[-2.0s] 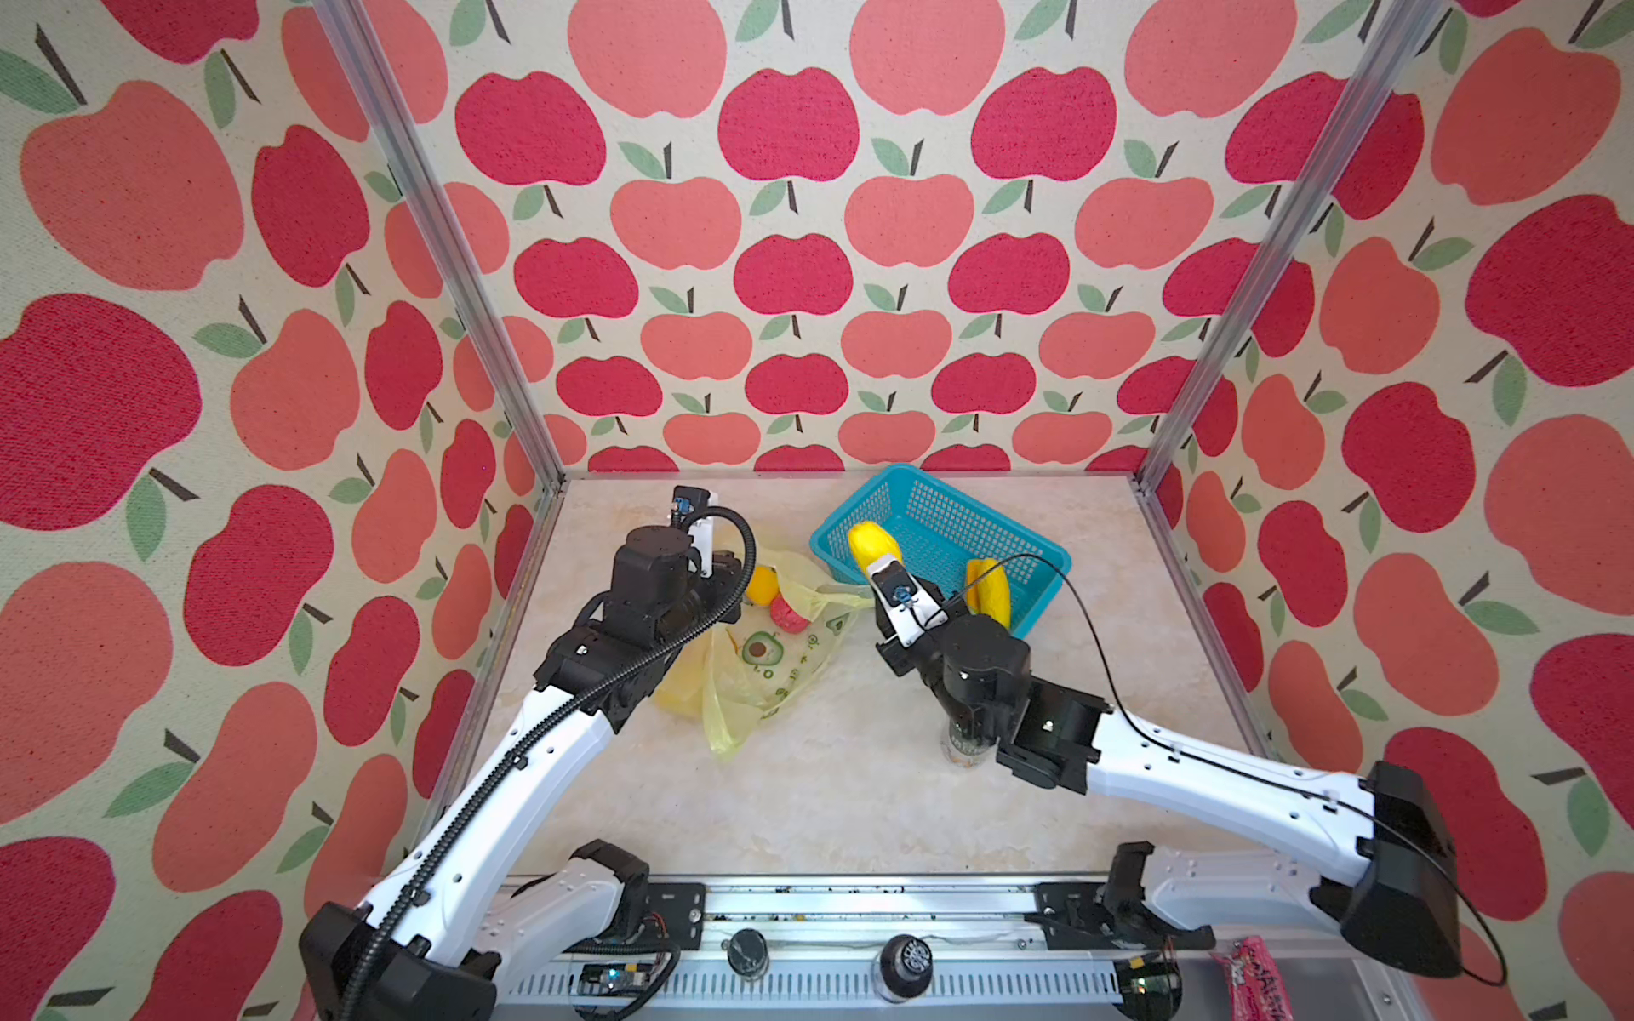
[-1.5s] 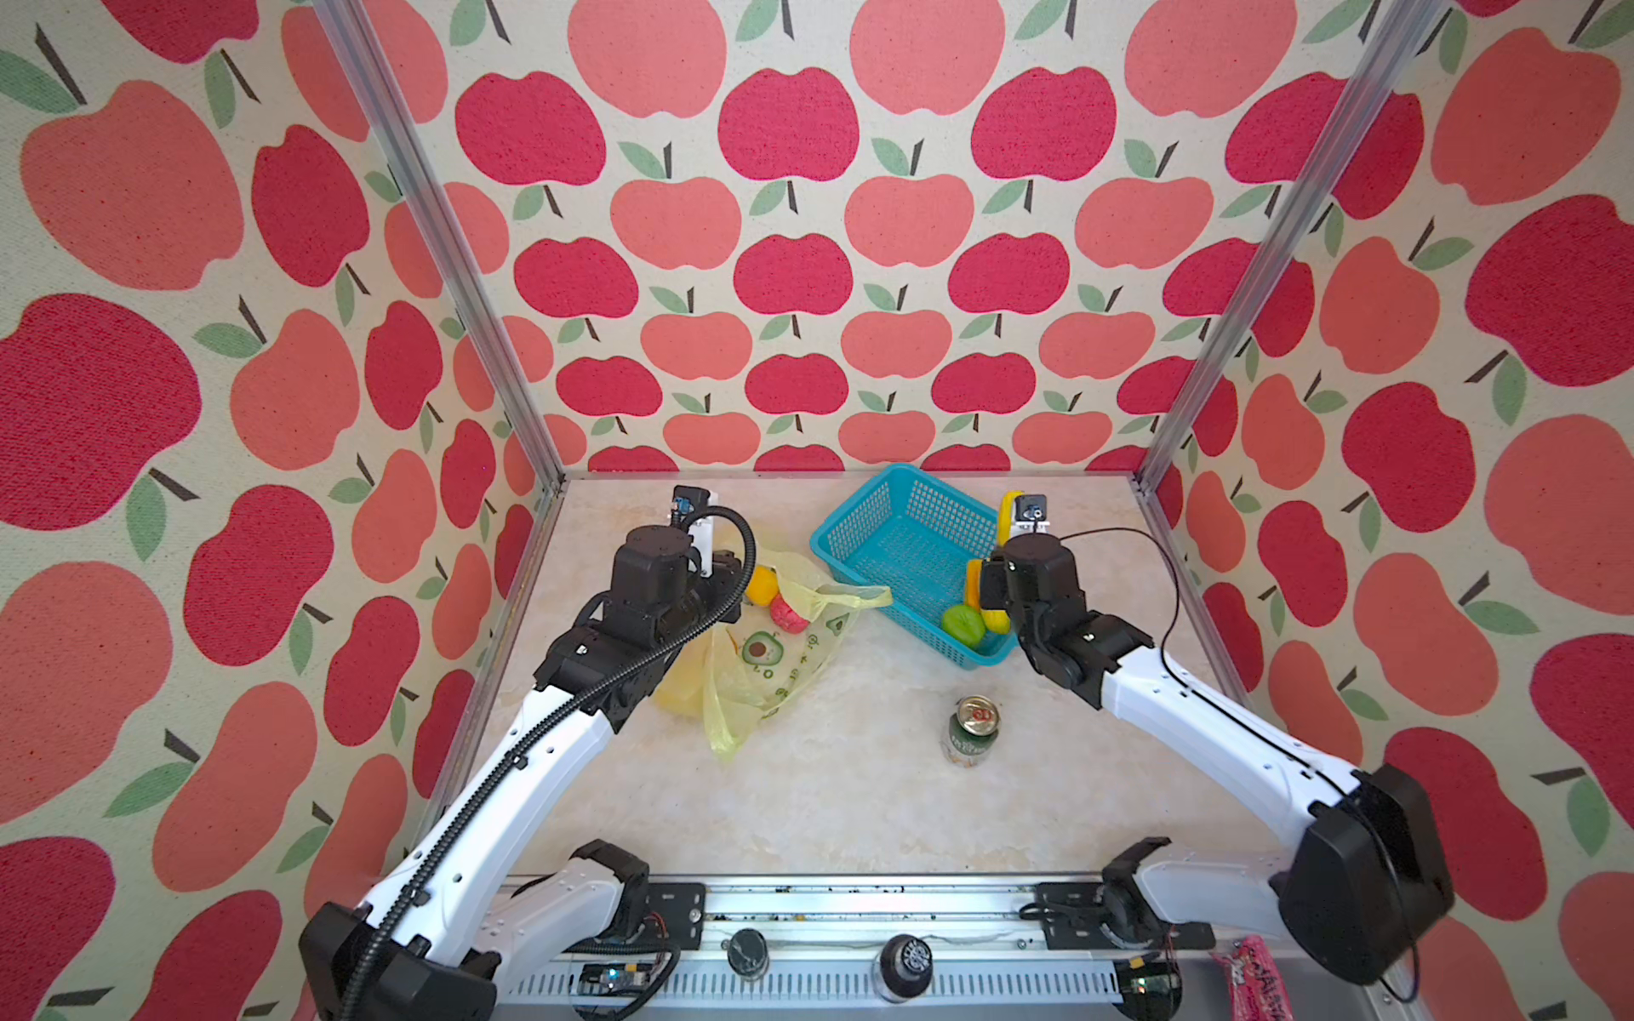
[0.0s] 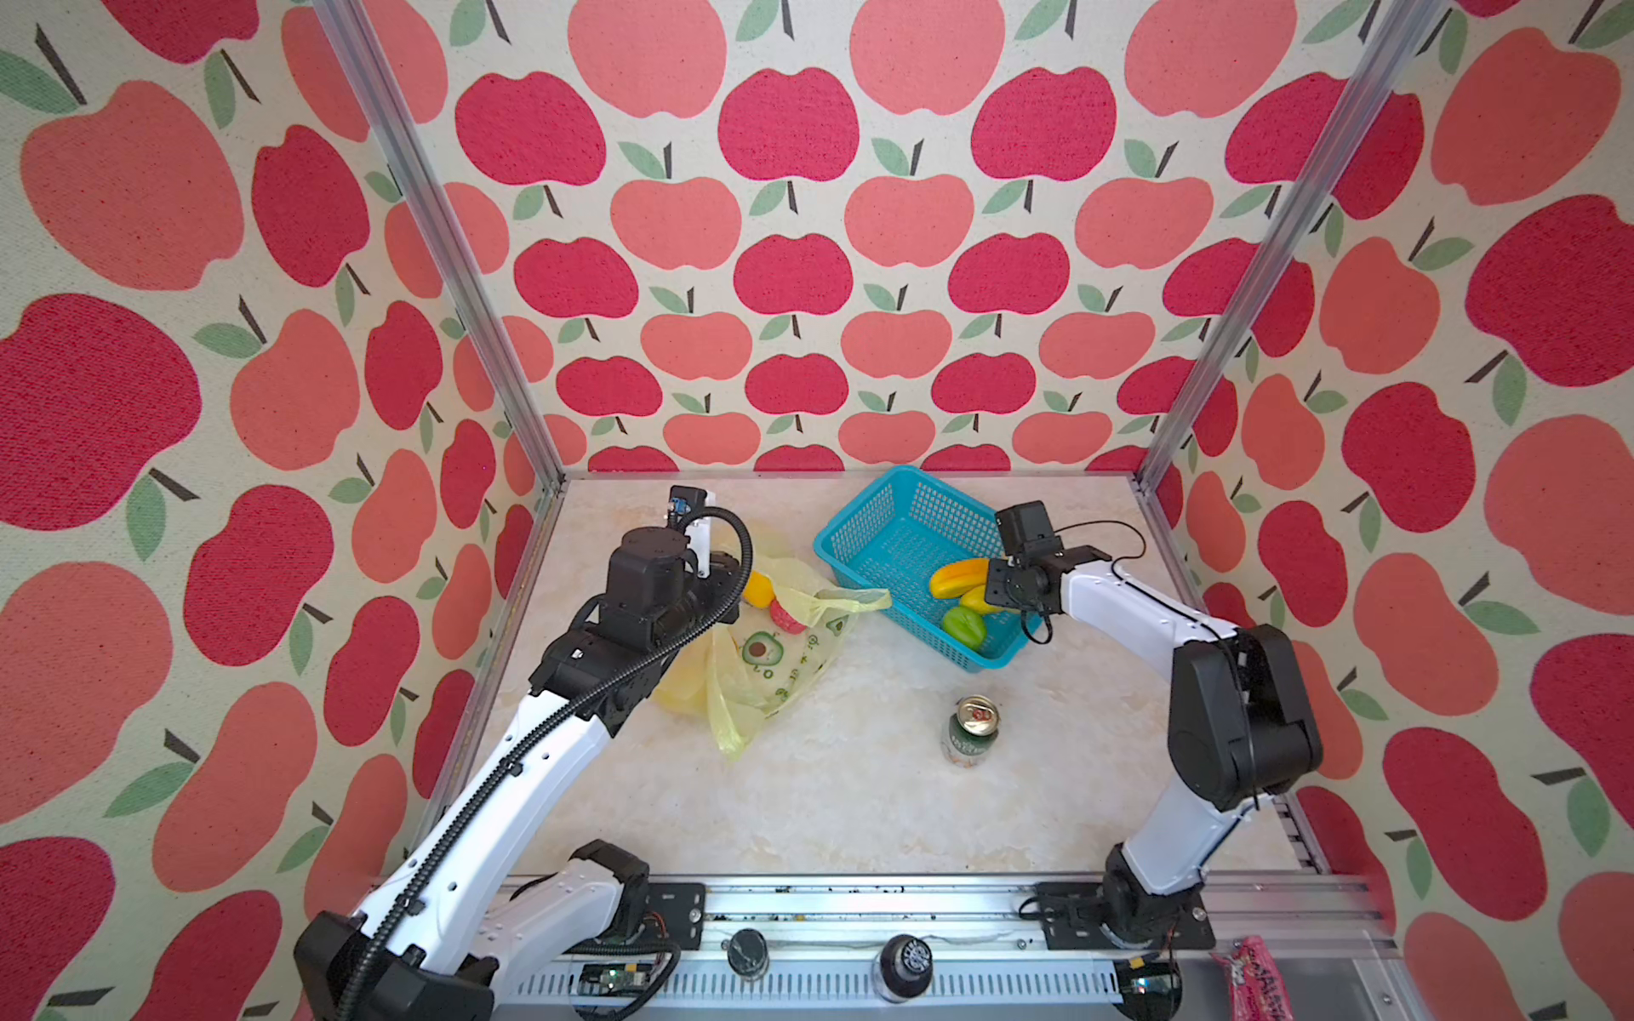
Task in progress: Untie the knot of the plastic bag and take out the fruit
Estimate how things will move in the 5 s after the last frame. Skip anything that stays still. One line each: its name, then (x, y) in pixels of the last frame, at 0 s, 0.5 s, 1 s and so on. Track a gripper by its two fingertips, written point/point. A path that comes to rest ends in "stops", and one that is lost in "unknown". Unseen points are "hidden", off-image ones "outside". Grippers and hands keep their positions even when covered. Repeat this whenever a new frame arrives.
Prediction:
right gripper: (993, 602)/(1006, 579) (975, 582)/(1000, 574) (965, 574)/(997, 573) (960, 574)/(996, 574) (958, 577)/(994, 576) (929, 586)/(970, 572) (837, 654)/(878, 621) (780, 678)/(810, 639) (767, 654)/(789, 618) (756, 633)/(771, 600) (756, 631)/(769, 598)

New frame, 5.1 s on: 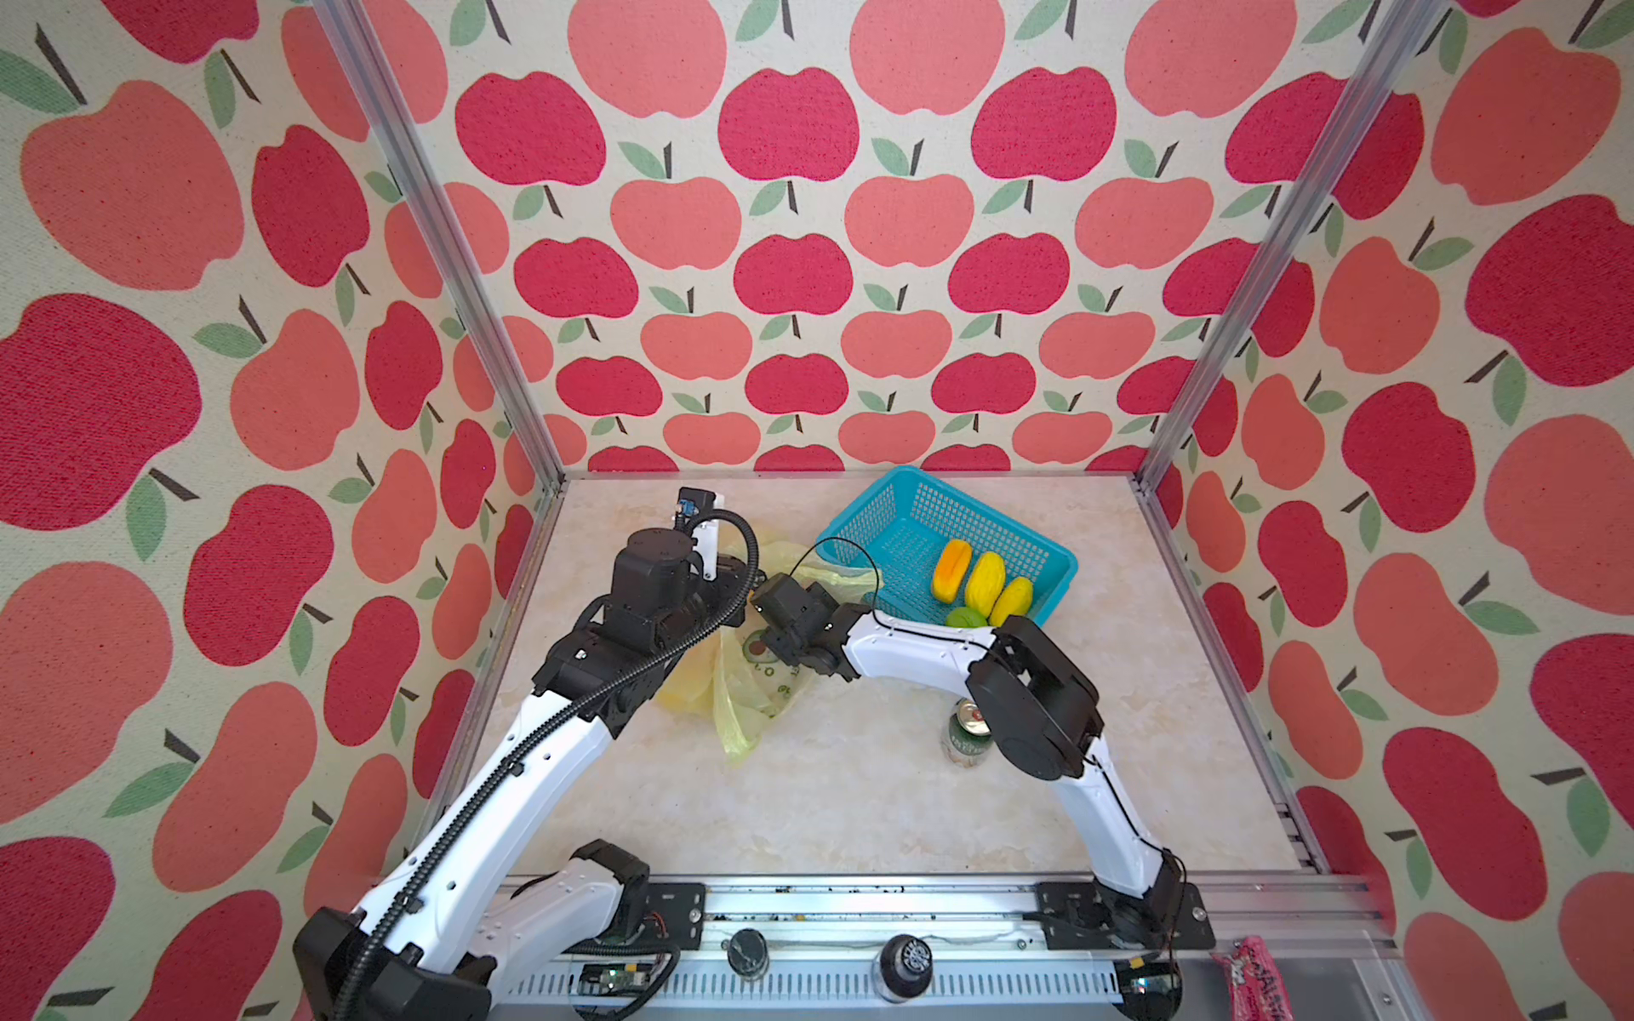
pink-red fruit: hidden hidden (765, 604) (774, 600) hidden hidden (817, 595) (869, 577) (945, 551) hidden hidden
right gripper: (756, 630)/(768, 597) (751, 621)/(767, 590) (759, 623)/(774, 589) (763, 623)/(778, 586) (747, 621)/(763, 589) (752, 619)/(767, 589) (788, 619)/(809, 588) (859, 596)/(888, 574) (930, 566)/(963, 556) (914, 582)/(947, 573) (910, 590)/(944, 582)

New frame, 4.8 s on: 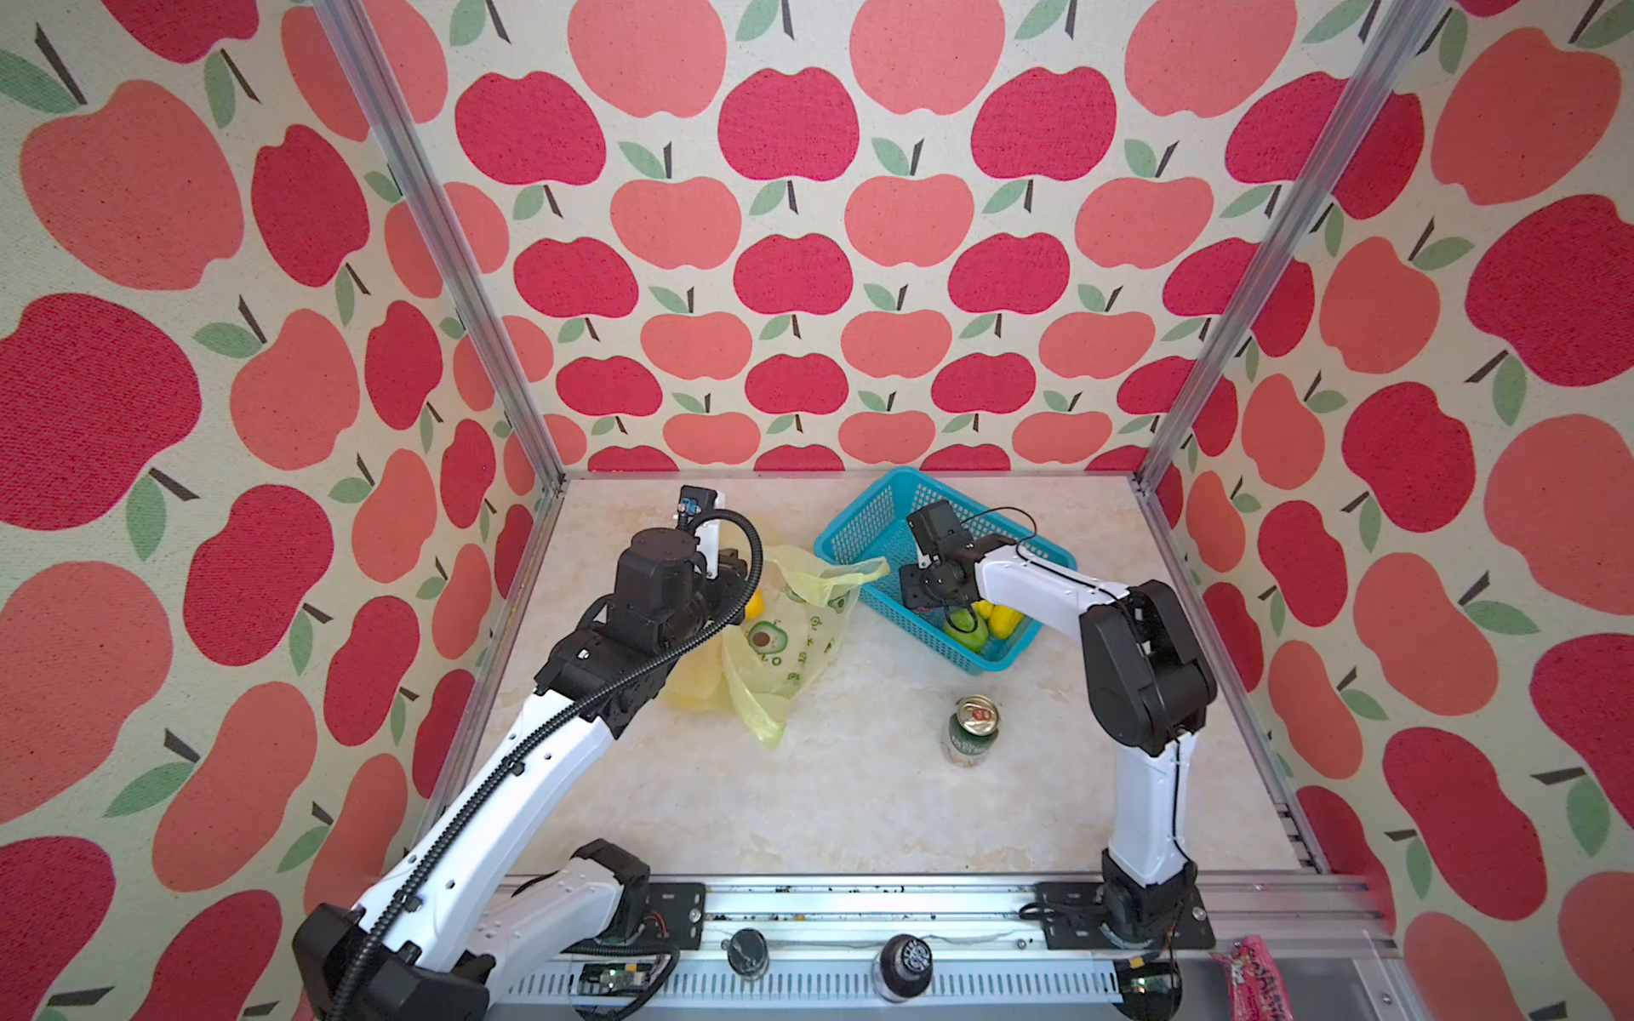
round orange: (689, 684) (689, 684) (689, 684) (689, 684) (689, 684) (689, 676) hidden (773, 602) (803, 599) (873, 584) (950, 531)
right gripper: (904, 592)/(937, 585) (922, 587)/(957, 577) (867, 615)/(902, 591) (771, 659)/(797, 623) (745, 646)/(763, 610) (730, 653)/(745, 618) (741, 636)/(756, 601) (761, 626)/(783, 590) (786, 617)/(815, 588) (850, 602)/(894, 582) (932, 546)/(968, 536)

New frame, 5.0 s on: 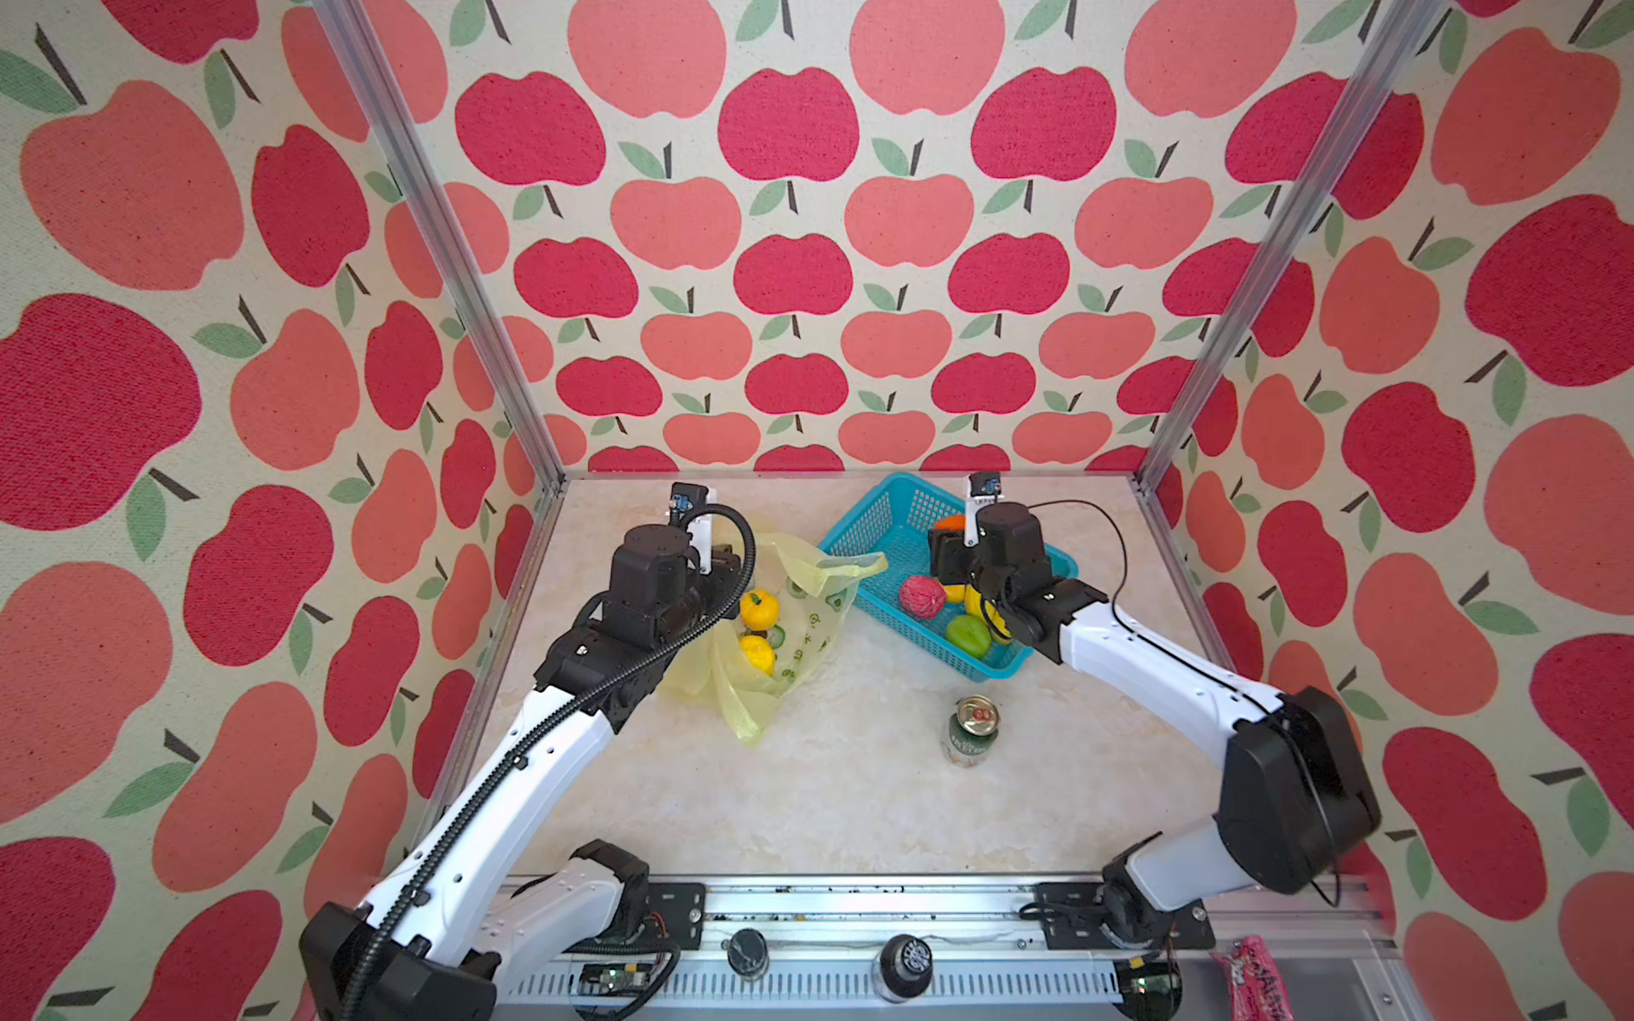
round orange: (950, 531) hidden (909, 579) stops
right gripper: (932, 546)/(968, 536) (891, 562)/(924, 551) (891, 576)/(924, 566) (895, 579)/(930, 569) (886, 577)/(928, 565) (789, 652)/(821, 623) (759, 649)/(784, 621) (749, 644)/(771, 617) (741, 658)/(760, 629) (744, 664)/(760, 631) (753, 664)/(768, 628)

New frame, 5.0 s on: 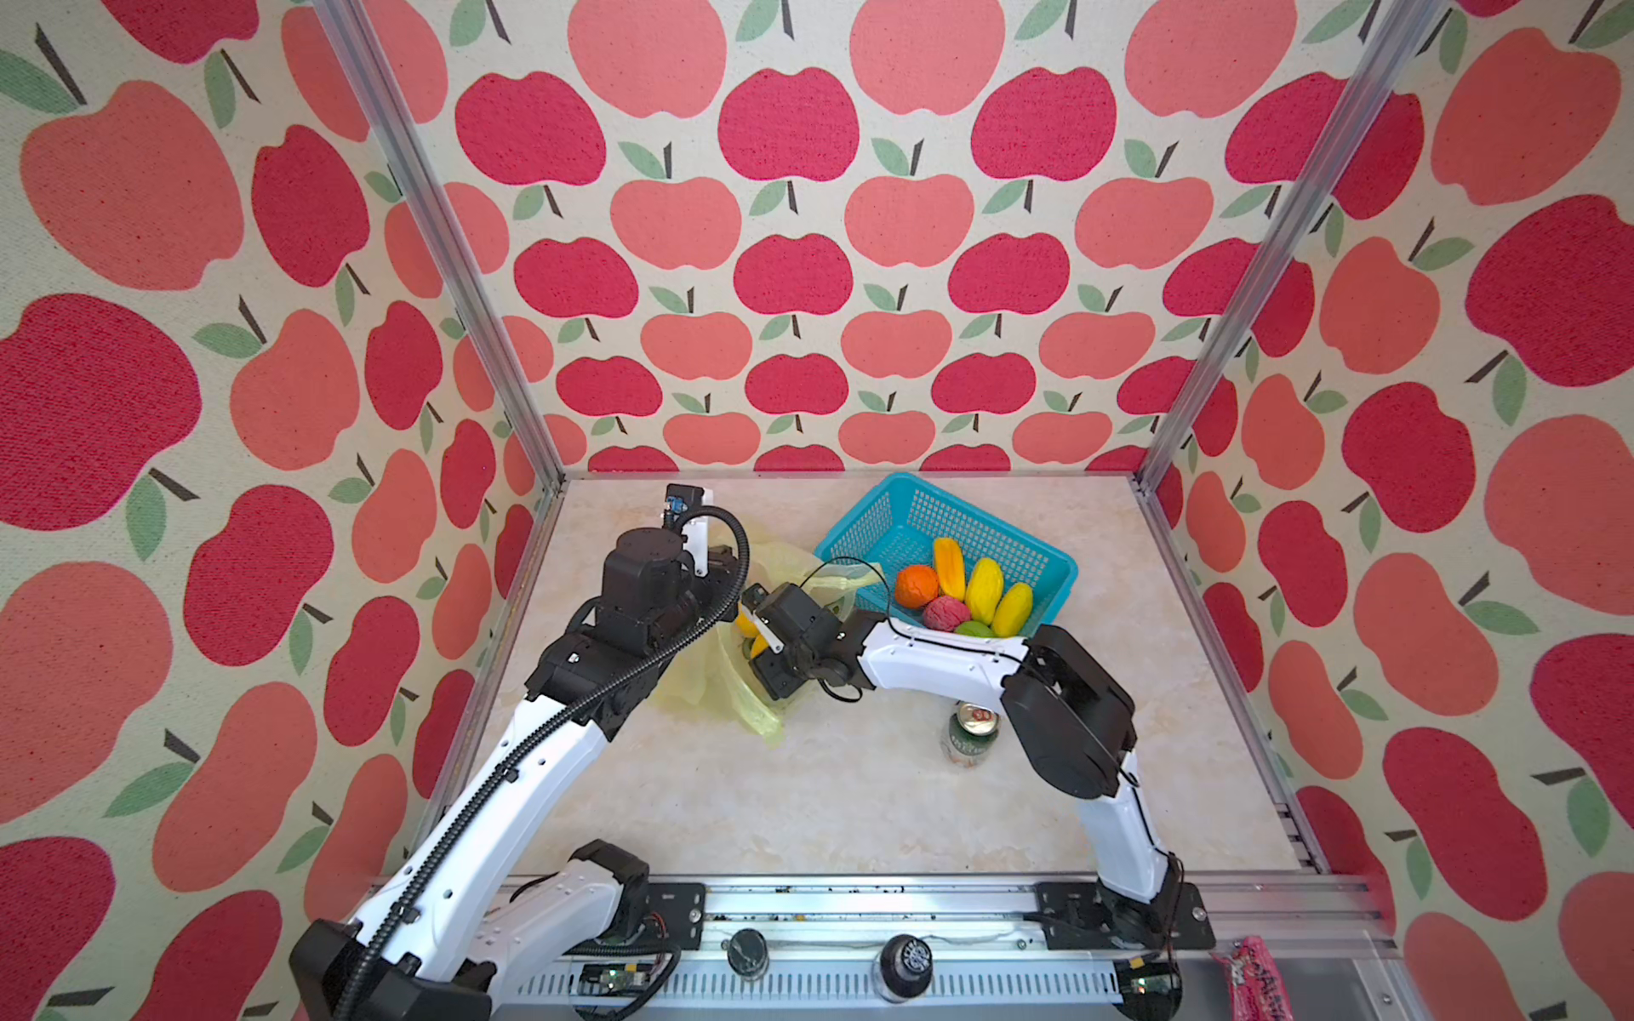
yellow lemon: (758, 643) (789, 621) (842, 586) (970, 535) (950, 546) hidden hidden hidden hidden (922, 549) (922, 549)
right gripper: (753, 664)/(768, 628) (777, 641)/(803, 608) (828, 608)/(859, 581) (950, 550)/(988, 540) (926, 560)/(961, 548) (911, 555)/(945, 545) (898, 551)/(932, 540) (895, 550)/(931, 540) (907, 545)/(945, 537) (882, 550)/(924, 538) (800, 639)/(832, 606)

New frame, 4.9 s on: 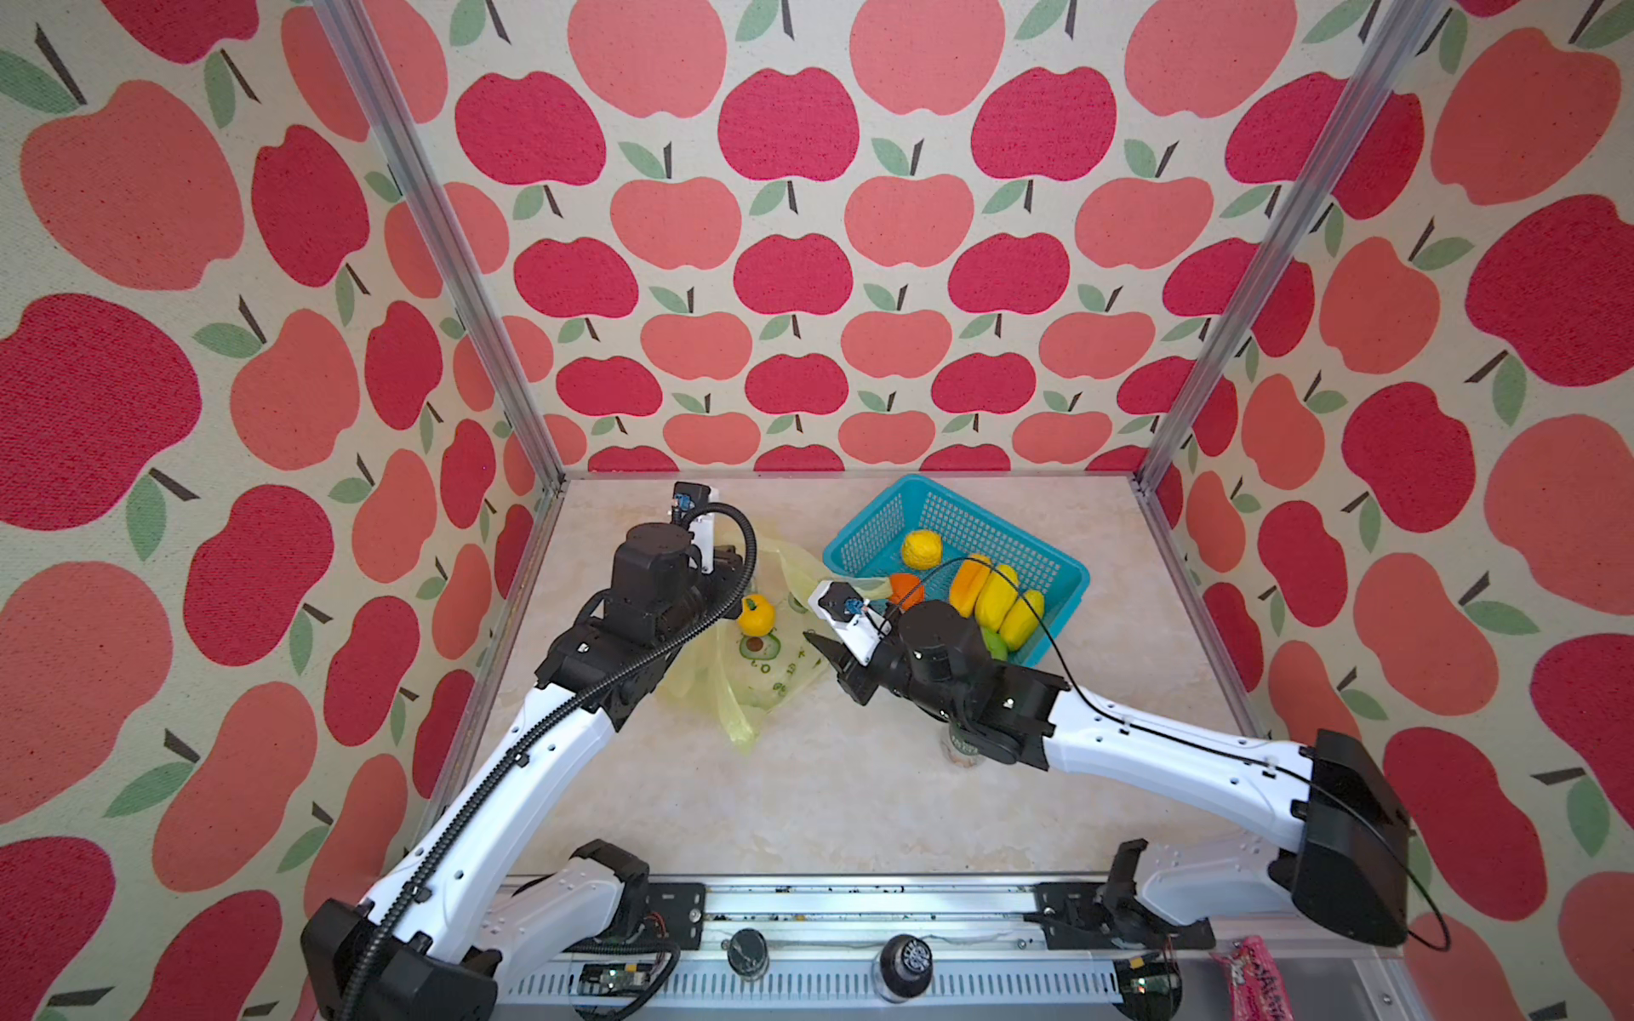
yellow plastic bag: (758, 630) (758, 632) (758, 633) (755, 631) (750, 630) (745, 628) (745, 625) (738, 618) (733, 613) (722, 602) (719, 602)
round golden fruit with stem: (756, 615) (761, 620) (763, 623) hidden hidden hidden hidden (783, 593) (863, 556) (937, 544) (956, 566)
right gripper: (807, 638)/(840, 605) (775, 643)/(798, 608) (751, 648)/(769, 612) (744, 656)/(762, 620) (733, 655)/(750, 619) (733, 639)/(748, 605) (736, 644)/(752, 611) (775, 615)/(798, 582) (855, 582)/(883, 551) (925, 562)/(957, 546) (940, 574)/(973, 562)

